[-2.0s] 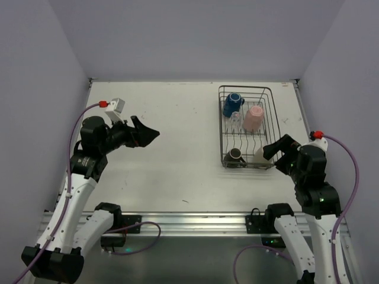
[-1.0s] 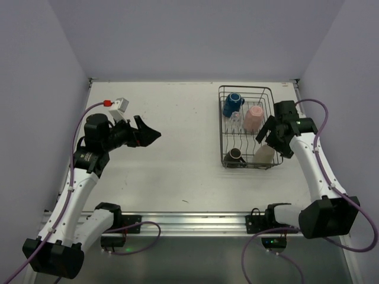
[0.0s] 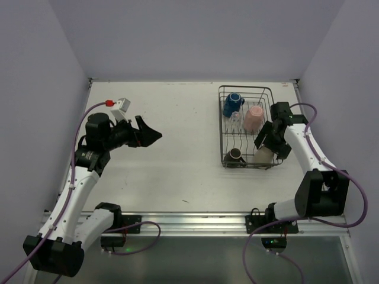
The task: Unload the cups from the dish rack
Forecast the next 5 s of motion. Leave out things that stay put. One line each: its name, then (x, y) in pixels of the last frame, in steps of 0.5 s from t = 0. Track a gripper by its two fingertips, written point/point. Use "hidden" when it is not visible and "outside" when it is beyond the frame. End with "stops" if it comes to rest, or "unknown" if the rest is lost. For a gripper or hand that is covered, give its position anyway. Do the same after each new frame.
beige cup: (263, 156) (263, 156) (266, 147) (261, 132) (212, 132) (188, 132) (178, 128) (161, 125) (129, 135) (121, 137) (122, 135)
robot's left gripper: (147, 134)/(161, 135) (147, 135)/(161, 135) (148, 135)/(162, 135) (161, 137)/(169, 138) (176, 137)/(175, 145) (176, 137)/(174, 144) (174, 137)/(174, 137) (167, 120)/(167, 120) (135, 135)/(136, 135) (130, 138)/(130, 138) (127, 138)/(134, 137)
robot's right gripper: (259, 149)/(276, 158) (258, 151)/(272, 158) (259, 148)/(272, 155) (257, 126)/(271, 133) (206, 131)/(214, 135) (186, 129)/(192, 132) (181, 128)/(185, 131) (193, 122)/(210, 126) (205, 135)/(226, 138) (208, 138)/(229, 139) (210, 142)/(231, 142)

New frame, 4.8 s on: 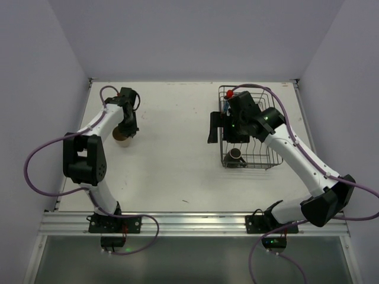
robot's left gripper: (130, 137)/(132, 137) (118, 135)/(129, 133) (111, 117)/(124, 114) (129, 108)/(141, 106) (138, 110)/(149, 110) (142, 110)/(152, 111) (146, 117)/(155, 118) (147, 116)/(156, 118) (148, 117)/(157, 119) stops
robot's right gripper: (209, 141)/(230, 141) (220, 147)/(242, 147) (230, 149)/(251, 145) (225, 156)/(242, 146) (225, 161)/(241, 151) (228, 152)/(243, 143) (230, 147)/(248, 137) (231, 146)/(249, 135) (232, 155)/(244, 147) (229, 159)/(243, 150) (228, 160)/(240, 152)

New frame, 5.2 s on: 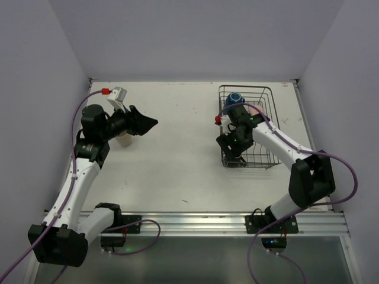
black mug: (234, 158) (234, 158) (233, 157) (234, 149) (233, 132) (216, 122) (199, 112) (193, 113) (189, 113) (185, 109) (179, 102)
robot's left gripper: (149, 119)/(157, 121) (149, 120)/(157, 122) (149, 120)/(157, 122) (149, 120)/(157, 122) (149, 121)/(158, 122) (164, 124)/(167, 129) (178, 133)/(178, 144) (187, 130)/(186, 140) (190, 126)/(189, 133) (189, 121)/(189, 126) (188, 122)/(188, 124)
robot's right gripper: (228, 160)/(239, 152) (228, 160)/(238, 154) (227, 160)/(237, 154) (230, 155)/(241, 149) (232, 130)/(245, 126) (210, 119)/(219, 118) (199, 110)/(201, 113) (193, 113)/(193, 114) (190, 112)/(190, 113) stops

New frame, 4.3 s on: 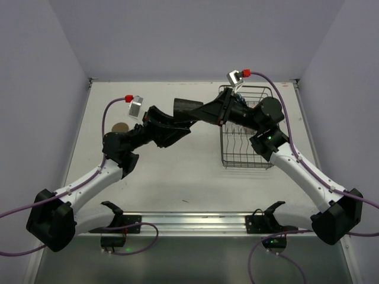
black mug: (188, 112) (182, 105) (176, 98) (171, 92) hidden hidden hidden hidden hidden (146, 135) (146, 135)
robot's left gripper: (190, 123)/(190, 129) (188, 121)/(188, 123) (187, 123)/(187, 124) (166, 107)/(168, 107) (146, 130)/(149, 130) (144, 141)/(147, 140) (146, 142)/(148, 142) (146, 143)/(148, 143) (142, 145)/(149, 144) (137, 142)/(148, 140) (135, 121)/(146, 119)
robot's right gripper: (189, 113)/(188, 113) (189, 113)/(188, 113) (189, 119)/(189, 118) (199, 127)/(213, 129) (220, 122)/(241, 123) (226, 119)/(248, 120) (228, 123)/(249, 123) (227, 123)/(248, 123) (228, 125)/(249, 127) (228, 117)/(250, 121) (224, 119)/(244, 122)

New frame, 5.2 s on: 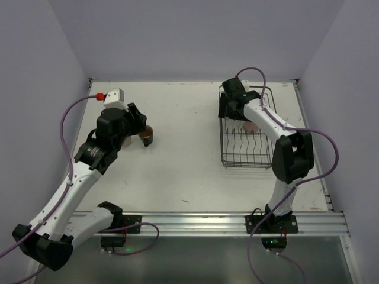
clear glass: (235, 120) (235, 120) (235, 120) (235, 120) (235, 119) (235, 112) (228, 107) (208, 114) (197, 112) (186, 114) (180, 113)
robot's left gripper: (134, 119)/(145, 117) (134, 119)/(146, 117) (135, 119)/(147, 117) (134, 119)/(146, 117) (134, 119)/(145, 117) (134, 119)/(146, 117) (164, 115)/(173, 117) (181, 116)/(186, 119) (186, 119)/(188, 125) (186, 120)/(188, 127) (187, 119)/(188, 119)
robot's right gripper: (226, 116)/(245, 119) (227, 111)/(244, 113) (228, 115)/(244, 117) (229, 116)/(242, 118) (231, 116)/(241, 117) (235, 105)/(245, 107) (225, 100)/(235, 102) (209, 110)/(213, 112) (198, 107)/(200, 110) (186, 111)/(187, 115) (182, 110)/(185, 118)

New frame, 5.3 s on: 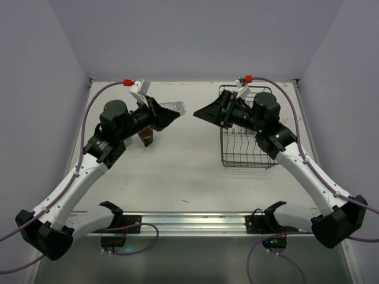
clear glass: (174, 109) hidden (142, 158) stops
robot's left gripper: (178, 113)/(179, 113) (154, 151)/(155, 151) (148, 159)/(149, 159) (146, 162)/(148, 162) (142, 162)/(150, 162) (138, 150)/(148, 150) (135, 145)/(146, 144) (135, 146)/(146, 146) (136, 148)/(147, 148) stops
robot's right gripper: (194, 113)/(204, 118) (228, 111)/(249, 115) (237, 111)/(259, 116) (240, 111)/(262, 116) (240, 112)/(262, 117) (252, 111)/(273, 117) (248, 105)/(267, 111) (249, 104)/(268, 111) (255, 109)/(272, 114) (255, 110)/(265, 114) (251, 110)/(257, 114)

